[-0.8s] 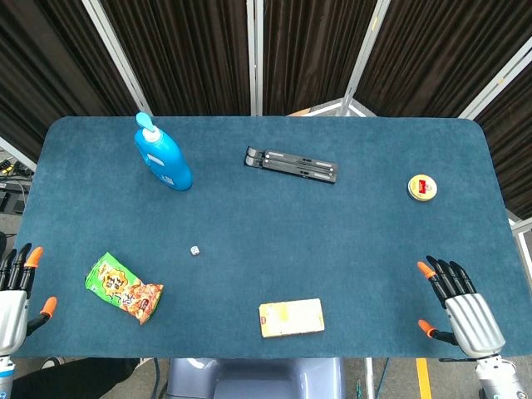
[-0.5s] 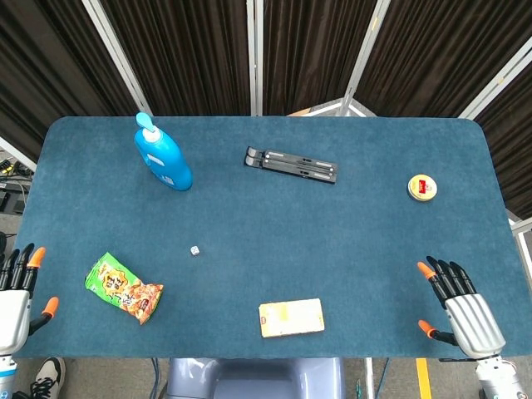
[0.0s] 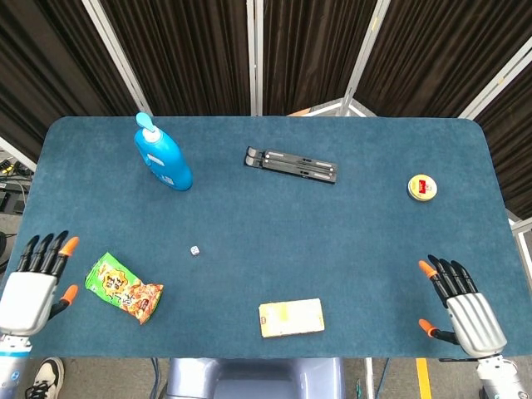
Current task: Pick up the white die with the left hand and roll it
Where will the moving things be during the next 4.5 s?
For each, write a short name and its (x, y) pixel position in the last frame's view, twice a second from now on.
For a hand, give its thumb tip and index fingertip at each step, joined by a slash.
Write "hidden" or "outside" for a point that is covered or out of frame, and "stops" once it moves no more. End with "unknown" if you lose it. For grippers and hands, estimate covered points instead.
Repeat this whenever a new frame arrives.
white die: (194, 250) (194, 250) (194, 250) (194, 250) hidden hidden hidden (231, 244) (240, 250) (240, 250)
left robot hand: (75, 287)/(76, 239) (130, 258)/(148, 234) (180, 248)/(195, 232) (190, 249)/(202, 238) (192, 251)/(203, 241) (196, 251)/(206, 243) (207, 245)/(219, 235) (211, 240)/(229, 220) (159, 248)/(171, 213) (103, 265)/(105, 214)
right robot hand: (421, 321)/(421, 263) (426, 317)/(428, 258) (429, 312)/(433, 254) (430, 310)/(436, 251) (432, 310)/(438, 251) (433, 309)/(441, 250) (434, 309)/(442, 250) (433, 310)/(442, 251) (431, 311)/(438, 253) (429, 312)/(434, 254)

